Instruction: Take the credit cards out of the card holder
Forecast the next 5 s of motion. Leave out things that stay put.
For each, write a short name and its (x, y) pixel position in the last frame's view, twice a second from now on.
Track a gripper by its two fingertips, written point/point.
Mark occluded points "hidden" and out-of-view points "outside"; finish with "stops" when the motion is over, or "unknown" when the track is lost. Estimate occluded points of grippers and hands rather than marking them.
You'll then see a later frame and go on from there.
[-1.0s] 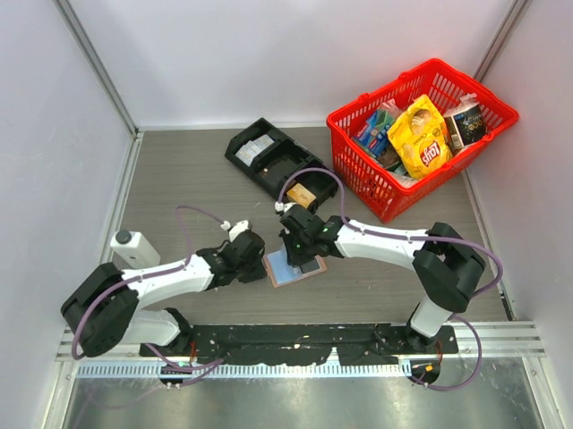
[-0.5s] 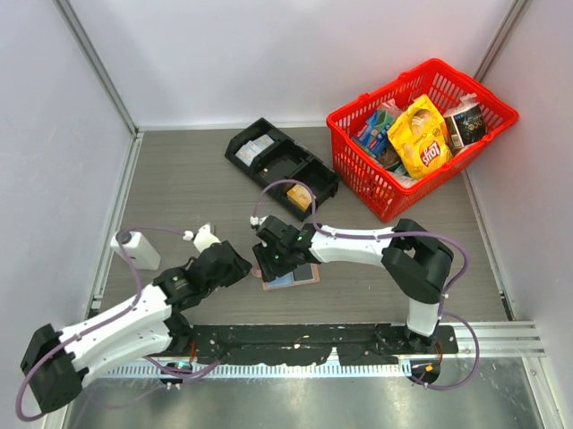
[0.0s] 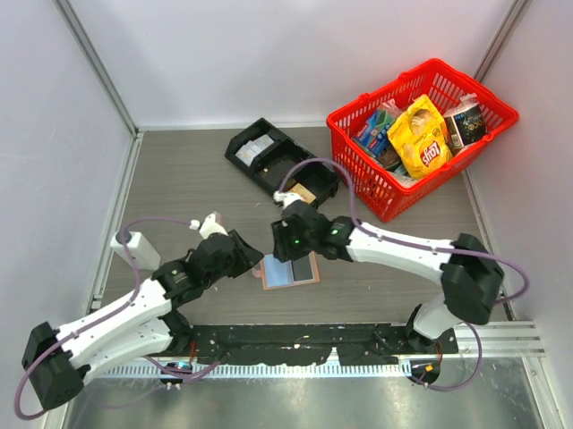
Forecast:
robot's left gripper: (255, 258)/(262, 254) (287, 261)/(294, 257) (291, 264)/(298, 261) (289, 265)/(296, 262) (293, 263)/(297, 261) (297, 264)/(300, 261) (299, 264)/(299, 264) (297, 264)/(297, 264) (296, 262)/(296, 262) (292, 265)/(292, 265) (291, 266)/(291, 266)
robot's right gripper: (275, 254)/(286, 250) (309, 260)/(313, 259) (309, 264)/(310, 264) (308, 264)/(309, 264) (308, 264)/(309, 264) (308, 264)/(309, 264) (307, 264)/(308, 264) (306, 263)/(309, 263) (308, 263)/(309, 263) (311, 263)/(313, 263) (301, 259)/(302, 259)

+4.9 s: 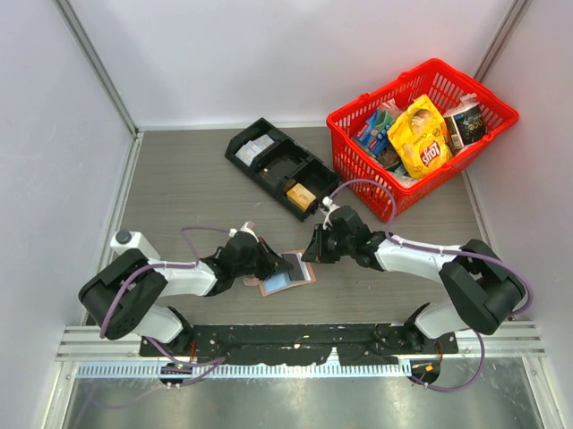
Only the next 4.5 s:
black credit card: (293, 267) (292, 267) (291, 266) (281, 266) (261, 253) (261, 215) (270, 175) (276, 173) stops
robot's left gripper: (291, 266)/(291, 266) (290, 266)/(291, 265) (290, 264)/(291, 263) (280, 264)/(280, 264) (256, 254)/(256, 254) (258, 223)/(258, 223) (270, 170)/(270, 170) (271, 166)/(272, 166) (266, 176)/(270, 168) (220, 176)/(238, 160)
robot's right gripper: (302, 259)/(304, 259) (301, 268)/(302, 268) (302, 269)/(302, 269) (302, 268)/(303, 268) (310, 254)/(313, 255) (332, 223)/(352, 223) (368, 211)/(396, 214) (374, 214)/(403, 217) (378, 214)/(407, 217) (401, 210)/(432, 217)

